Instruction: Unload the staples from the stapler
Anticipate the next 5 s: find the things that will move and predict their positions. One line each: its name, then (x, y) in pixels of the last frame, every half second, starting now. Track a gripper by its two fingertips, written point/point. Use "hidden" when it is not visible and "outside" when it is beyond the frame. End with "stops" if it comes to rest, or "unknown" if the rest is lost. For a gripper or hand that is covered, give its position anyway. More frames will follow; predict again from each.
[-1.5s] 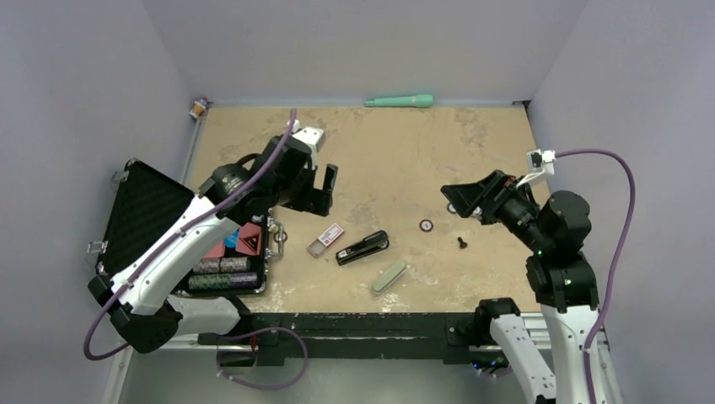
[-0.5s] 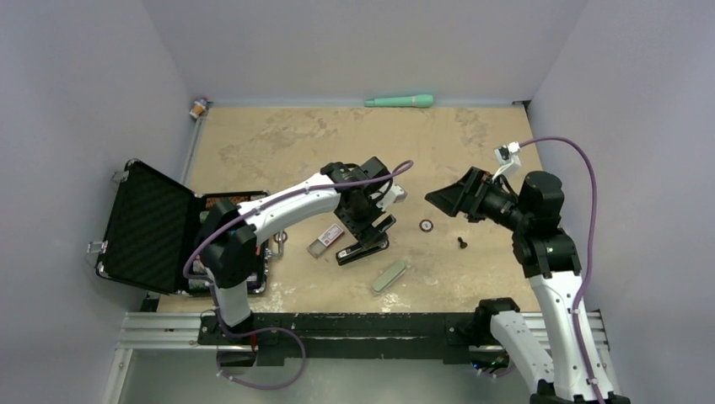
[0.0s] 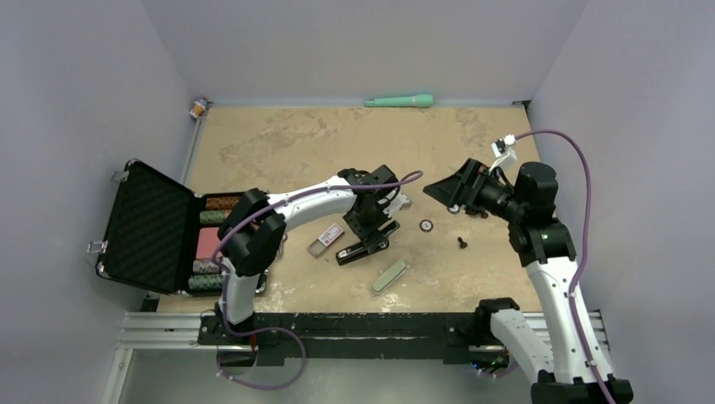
black stapler: (362, 248) (365, 240) (368, 233) (360, 228) (353, 221) (354, 199) (362, 166) (369, 151) (378, 141) (384, 141) (388, 143)
robot's left gripper: (358, 234)/(372, 251) (365, 243)/(370, 250) (374, 229)/(380, 235) (354, 222)/(362, 226) (344, 218)/(353, 222) (342, 190)/(351, 192) (356, 160)/(364, 160) (366, 147)/(372, 145) (375, 138)/(381, 135) (382, 137)/(387, 134) (389, 140)/(393, 138)
robot's right gripper: (425, 187)/(443, 193) (425, 186)/(442, 191) (428, 177)/(445, 182) (437, 150)/(450, 153) (471, 135)/(487, 141) (427, 125)/(440, 133) (416, 136)/(419, 135) (413, 137)/(413, 134) (402, 140)/(400, 133) (395, 130)/(389, 126) (397, 128)/(385, 122)

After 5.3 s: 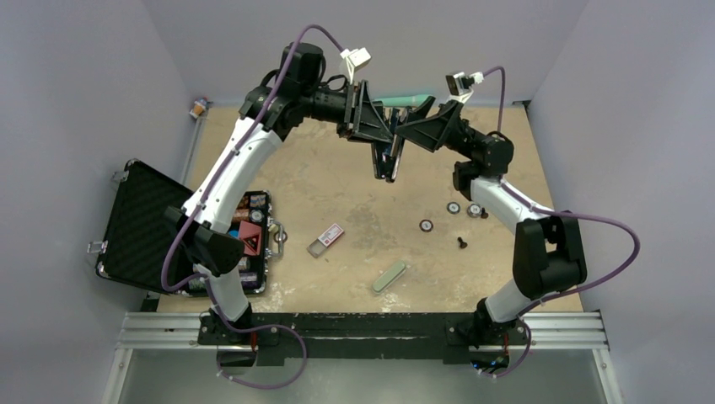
black stapler: (388, 144) (388, 149) (382, 158) (382, 163) (390, 161) (394, 169) (391, 168) (388, 171) (387, 174) (390, 171) (392, 167)
robot's left gripper: (390, 141)/(394, 138) (390, 144)/(394, 142) (385, 150)/(391, 148) (360, 166)/(381, 163) (337, 159)/(364, 158) (369, 140)/(384, 135) (390, 129)/(391, 129) (385, 144)/(385, 144) (379, 150)/(379, 150) (376, 159)/(376, 159) (373, 177)/(373, 177)
robot's right gripper: (396, 128)/(384, 122) (392, 123)/(386, 121) (386, 128)/(383, 128) (383, 137)/(386, 139) (385, 140)/(392, 144) (389, 152)/(400, 153) (385, 150)/(395, 150) (383, 151)/(393, 152) (383, 152)/(393, 153) (382, 158)/(392, 160) (388, 150)/(397, 152)

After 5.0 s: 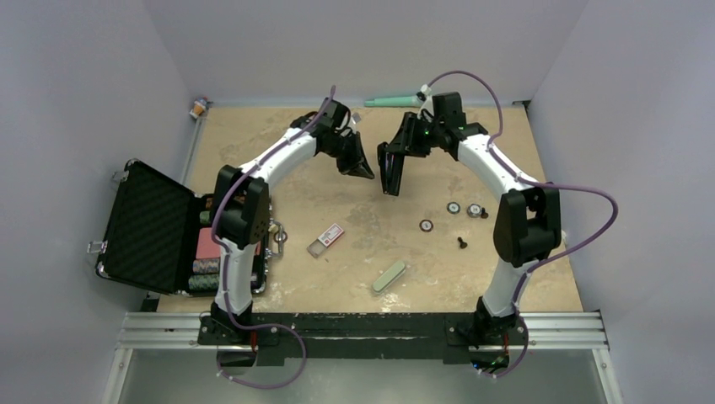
black stapler: (392, 167) (389, 173) (388, 176) (388, 174) (384, 178) (381, 180) (384, 172) (384, 165) (373, 146) (355, 130) (344, 129)
robot's left gripper: (373, 177)/(373, 177) (373, 136)/(373, 136) (387, 148)/(387, 148) (386, 149)/(386, 149) (381, 159)/(381, 159) (371, 176)/(371, 176) (329, 172)/(354, 161) (297, 159)/(323, 147) (308, 150)/(328, 146) (336, 132)/(340, 134) (351, 138)/(353, 141)
robot's right gripper: (388, 150)/(397, 152) (386, 160)/(395, 163) (383, 157)/(392, 159) (383, 156)/(391, 158) (383, 157)/(392, 159) (379, 150)/(388, 152) (379, 152)/(388, 154) (380, 146)/(389, 149) (372, 128)/(378, 131) (354, 99)/(354, 102) (343, 101)/(342, 103)

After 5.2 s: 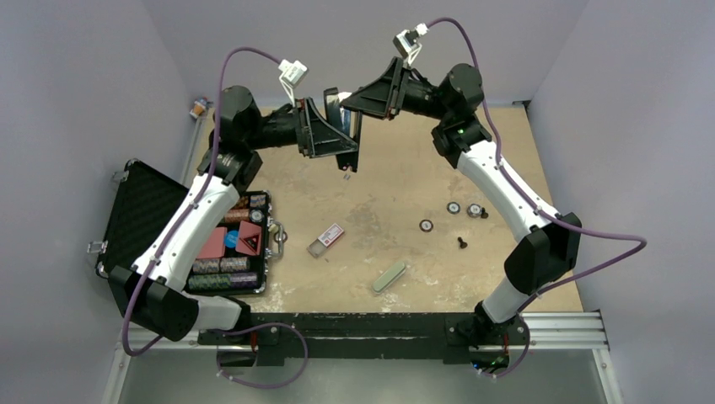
black stapler: (343, 129) (343, 129) (343, 131) (336, 140) (320, 154) (310, 167) (306, 176) stops
robot's left gripper: (355, 142)/(357, 145) (357, 141)/(359, 142) (358, 144)/(360, 144) (348, 151)/(355, 150) (321, 168)/(331, 164) (308, 181)/(318, 178) (303, 190)/(313, 188) (294, 187)/(320, 183) (290, 176)/(319, 174) (316, 206)/(342, 214) (340, 229)/(362, 241)
robot's right gripper: (342, 101)/(342, 103) (341, 101)/(341, 103) (341, 103)/(341, 105) (347, 101)/(355, 108) (388, 110)/(404, 118) (391, 124)/(410, 132) (391, 131)/(411, 139) (390, 135)/(410, 143) (393, 139)/(413, 146) (398, 155)/(418, 162) (404, 162)/(423, 169)

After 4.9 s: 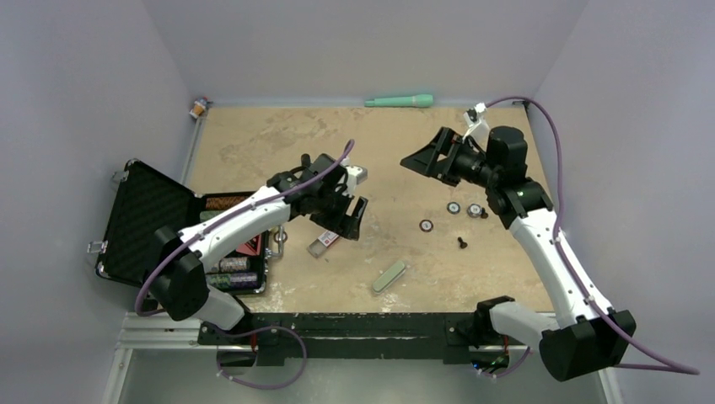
pale green and white stapler: (389, 277) (389, 277) (389, 277) (389, 277) (387, 274) (370, 248) (359, 191) (368, 154) (376, 137) stops
robot's left gripper: (336, 226)/(358, 237) (356, 247)/(375, 259) (367, 262)/(387, 279) (375, 267)/(396, 284) (385, 273)/(391, 278) (366, 236)/(373, 240) (354, 183)/(362, 184) (359, 149)/(364, 147) (366, 132)/(370, 128) stops
robot's right gripper: (402, 161)/(422, 168) (409, 167)/(428, 175) (413, 176)/(432, 185) (414, 182)/(433, 192) (414, 182)/(433, 192) (408, 160)/(427, 166) (402, 156)/(413, 161) (404, 149)/(410, 150) (391, 143)/(394, 143) (387, 131)/(387, 129) (386, 128)/(384, 127)

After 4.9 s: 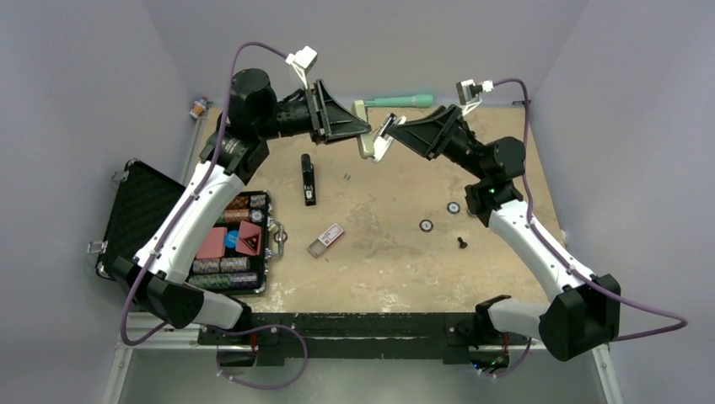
pale green and white stapler: (374, 134) (373, 136) (365, 146) (363, 165) (362, 183) (364, 176) (369, 167) (370, 170) (371, 180) stops
robot's left gripper: (366, 129)/(369, 126) (365, 131)/(368, 128) (350, 142)/(363, 135) (329, 159)/(342, 156) (354, 146)/(360, 144) (364, 154)/(365, 153) (372, 149)/(372, 149) (371, 158)/(371, 158) (366, 170)/(366, 170) (365, 175)/(365, 175) (356, 176)/(356, 176)
robot's right gripper: (388, 128)/(385, 127) (381, 129)/(380, 129) (375, 135)/(375, 135) (373, 151)/(378, 153) (368, 173)/(373, 175) (370, 168)/(376, 171) (375, 153)/(380, 157) (375, 159)/(381, 163) (375, 167)/(380, 172) stops

